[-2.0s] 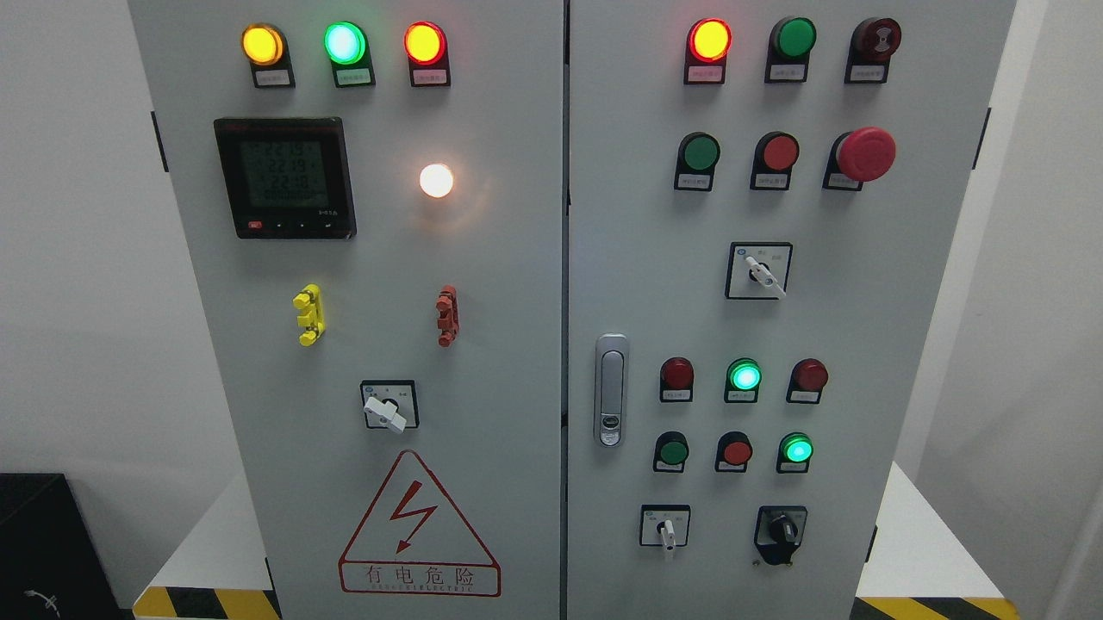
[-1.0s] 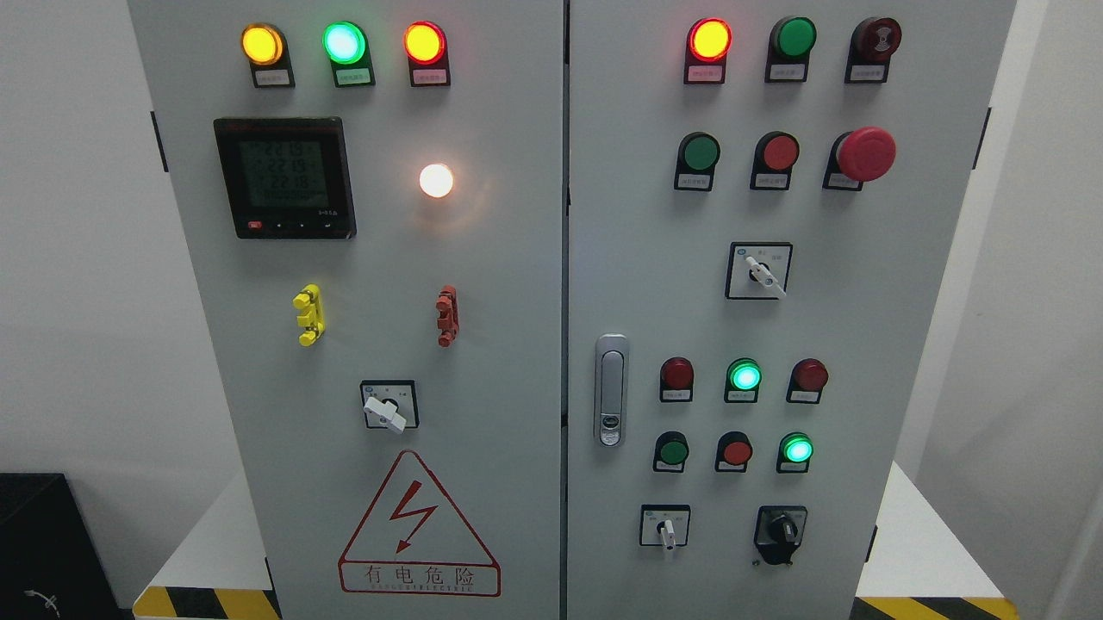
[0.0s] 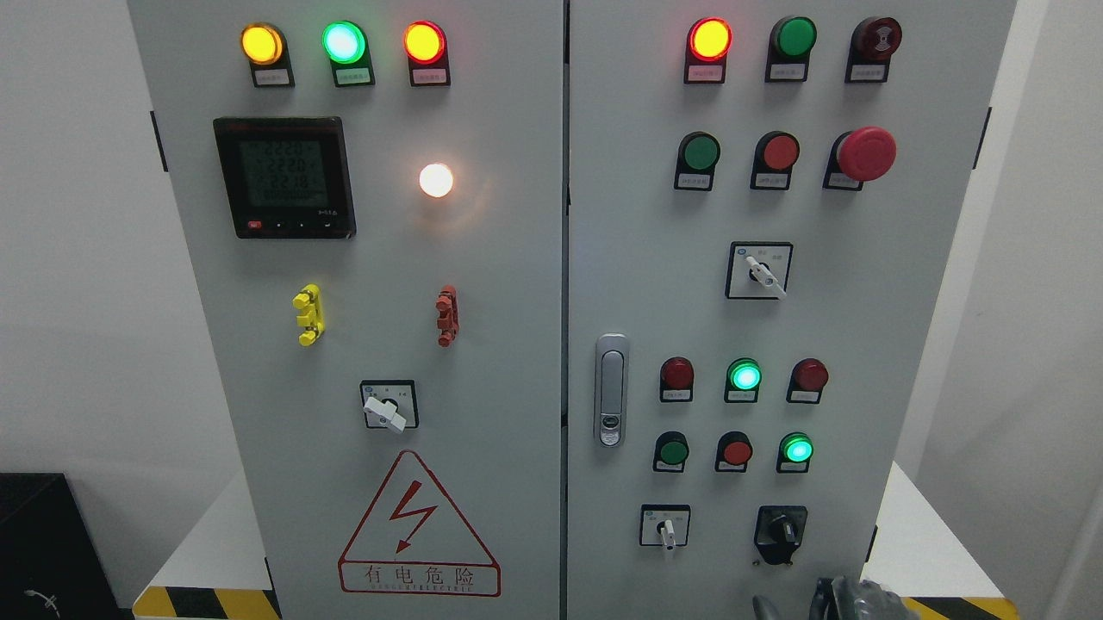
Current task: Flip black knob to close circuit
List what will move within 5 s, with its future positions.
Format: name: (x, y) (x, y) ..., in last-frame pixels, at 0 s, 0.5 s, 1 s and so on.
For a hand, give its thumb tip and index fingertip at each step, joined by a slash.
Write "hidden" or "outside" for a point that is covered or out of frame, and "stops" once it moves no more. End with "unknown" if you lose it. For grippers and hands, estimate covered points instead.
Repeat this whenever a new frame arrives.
robot hand: (757, 598)/(815, 615) (763, 584)/(822, 613) (766, 571)/(825, 607) (765, 560)/(825, 595) (765, 551)/(824, 583) (767, 551)/(827, 582) (767, 555)/(829, 583) (767, 551)/(834, 583) (770, 549)/(840, 583) (777, 552)/(846, 585) (783, 555)/(851, 586)

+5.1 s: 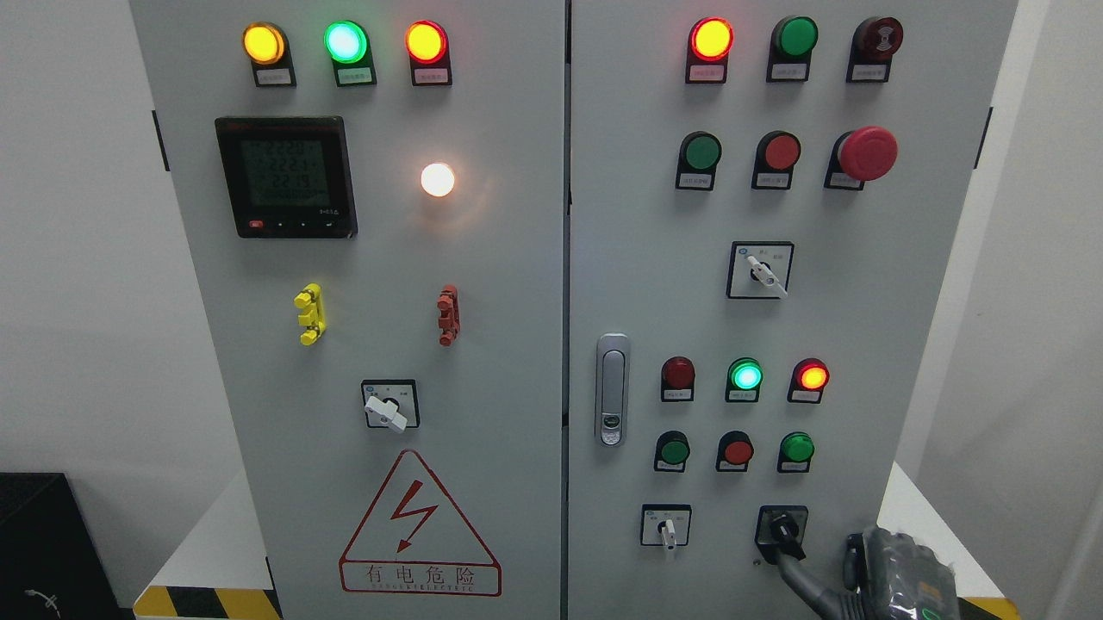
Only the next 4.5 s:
robot hand: (784, 556)/(851, 586) (788, 556)/(857, 584) (789, 555)/(858, 582) (789, 554)/(856, 582) (780, 556)/(843, 584) (763, 560)/(822, 591) (753, 575)/(809, 605) (751, 591)/(794, 602) (761, 604)/(791, 592) (776, 615)/(801, 586)

